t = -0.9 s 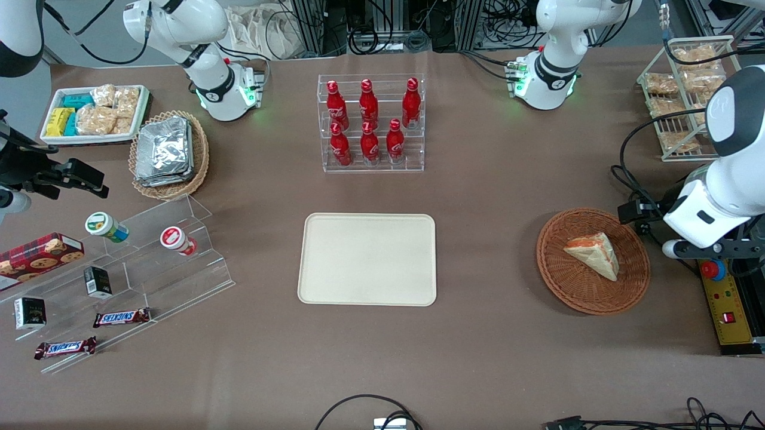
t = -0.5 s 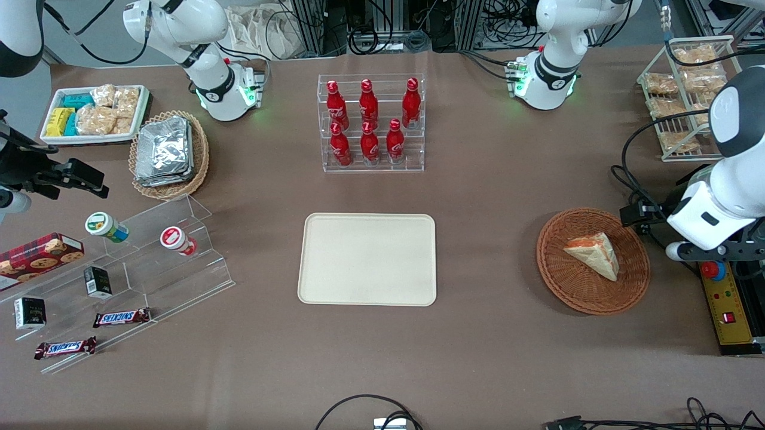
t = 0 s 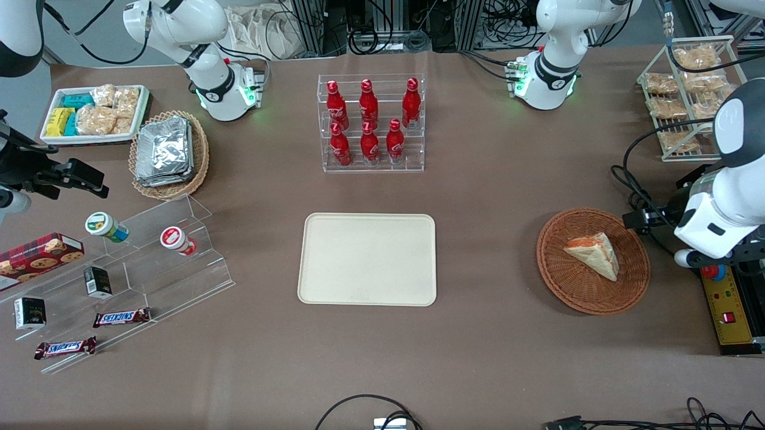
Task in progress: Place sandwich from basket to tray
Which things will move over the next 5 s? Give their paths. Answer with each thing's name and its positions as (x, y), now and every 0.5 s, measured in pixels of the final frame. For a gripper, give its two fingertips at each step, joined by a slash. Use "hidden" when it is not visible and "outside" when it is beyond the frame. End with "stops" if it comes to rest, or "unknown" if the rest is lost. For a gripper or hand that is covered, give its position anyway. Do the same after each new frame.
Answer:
triangular sandwich: (595, 254) (595, 254) (595, 254) (595, 254) (595, 254) (596, 258) (597, 263) (579, 271) (509, 272) hidden hidden
gripper: (627, 224)/(671, 216) (612, 248)/(644, 226) (602, 256)/(624, 230) (598, 259)/(613, 231) (592, 267)/(603, 238) (590, 267)/(596, 247) (596, 267)/(599, 256) (595, 269)/(598, 262) (502, 256)/(508, 253) (428, 245)/(434, 245) (413, 256)/(422, 256)

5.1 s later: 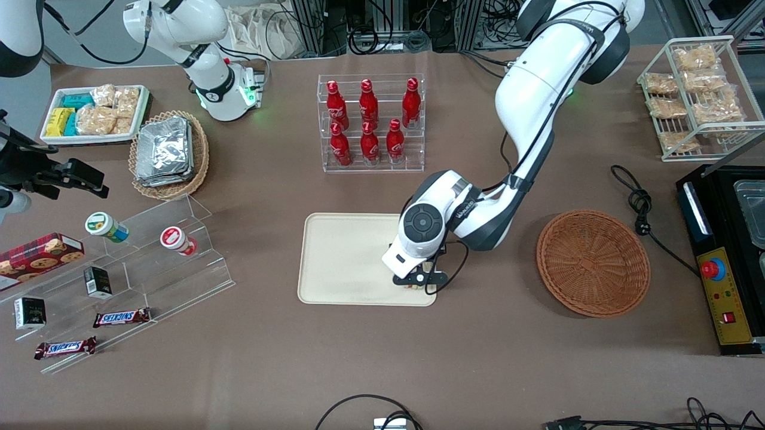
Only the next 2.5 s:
gripper: (409, 256)/(424, 255) (408, 258)/(442, 254) (448, 240)/(484, 232) (500, 220)/(538, 212) (557, 210)/(599, 204) (587, 204)/(631, 199)

